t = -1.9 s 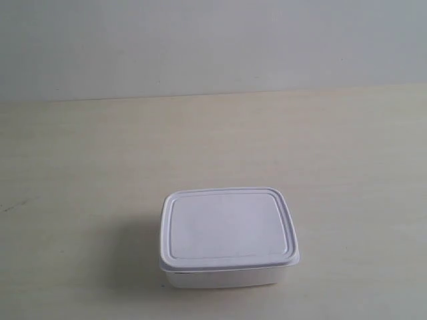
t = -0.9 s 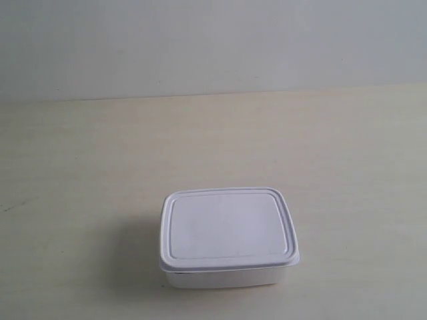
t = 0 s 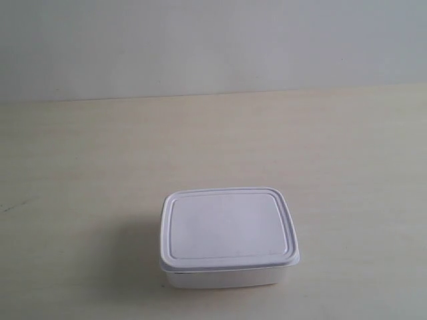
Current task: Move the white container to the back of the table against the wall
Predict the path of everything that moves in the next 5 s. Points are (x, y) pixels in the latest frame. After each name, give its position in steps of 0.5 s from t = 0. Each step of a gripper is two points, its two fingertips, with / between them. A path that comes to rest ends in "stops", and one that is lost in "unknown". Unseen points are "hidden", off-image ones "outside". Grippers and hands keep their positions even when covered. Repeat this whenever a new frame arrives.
white lidded container: (229, 237) (229, 237) (229, 237) (229, 237) (228, 235) (228, 232) (228, 230) (231, 218) (231, 204) (227, 187) (228, 171)
robot's left gripper: outside (102, 159)/(103, 159) (170, 245)/(171, 245) (165, 290)/(166, 290) (177, 296)/(178, 296) (188, 284)/(188, 284) (189, 267)/(190, 267) (203, 247)/(204, 247) (208, 236)/(208, 236) (209, 211)/(210, 211) (203, 196)/(204, 196)
robot's right gripper: outside (348, 136)/(349, 136) (284, 209)/(285, 209) (305, 290)/(305, 290) (282, 296)/(282, 296) (282, 296)/(282, 296) (282, 275)/(282, 275) (283, 257)/(283, 257) (270, 233)/(270, 233) (257, 220)/(257, 220) (256, 198)/(257, 198)

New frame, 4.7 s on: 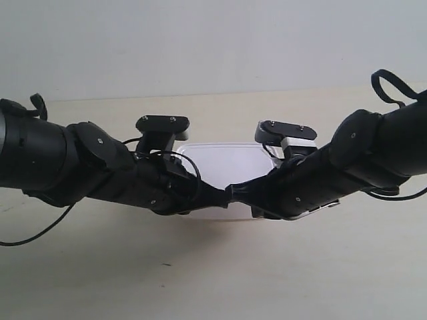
white lidded container: (227, 181) (228, 165) (225, 151) (224, 142) (221, 132) (222, 123) (223, 117) (224, 110) (225, 104) (225, 101) (225, 100)
robot's left gripper: (205, 200)/(205, 200) (209, 187)/(209, 187) (198, 178)/(198, 178) (205, 163)/(205, 163) (201, 145)/(201, 145) (196, 139)/(196, 139) (201, 126)/(201, 126) (205, 124)/(205, 124) (205, 116)/(205, 116) (198, 104)/(198, 104) (194, 105)/(194, 105)
robot's right gripper: (252, 213)/(252, 213) (253, 187)/(253, 187) (252, 171)/(252, 171) (244, 156)/(244, 156) (238, 152)/(238, 152) (251, 142)/(251, 142) (246, 135)/(246, 135) (244, 122)/(244, 122) (242, 123)/(242, 123) (235, 116)/(235, 116) (235, 117)/(235, 117)

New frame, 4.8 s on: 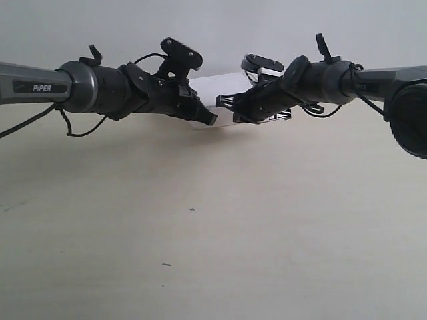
white lidded container: (225, 101) (224, 100) (218, 97) stops
robot's left gripper: (199, 102)/(200, 102) (186, 104)/(186, 104) (186, 103)/(186, 103) (185, 102)/(186, 102) (185, 102)/(186, 102) (191, 89)/(191, 89) (141, 20)/(141, 21) outside outside stops
robot's right gripper: (234, 120)/(235, 120) (235, 115)/(235, 115) (230, 108)/(230, 108) (229, 107)/(229, 107) (230, 115)/(230, 115) (239, 99)/(239, 99) (317, 38)/(317, 38) outside outside outside outside

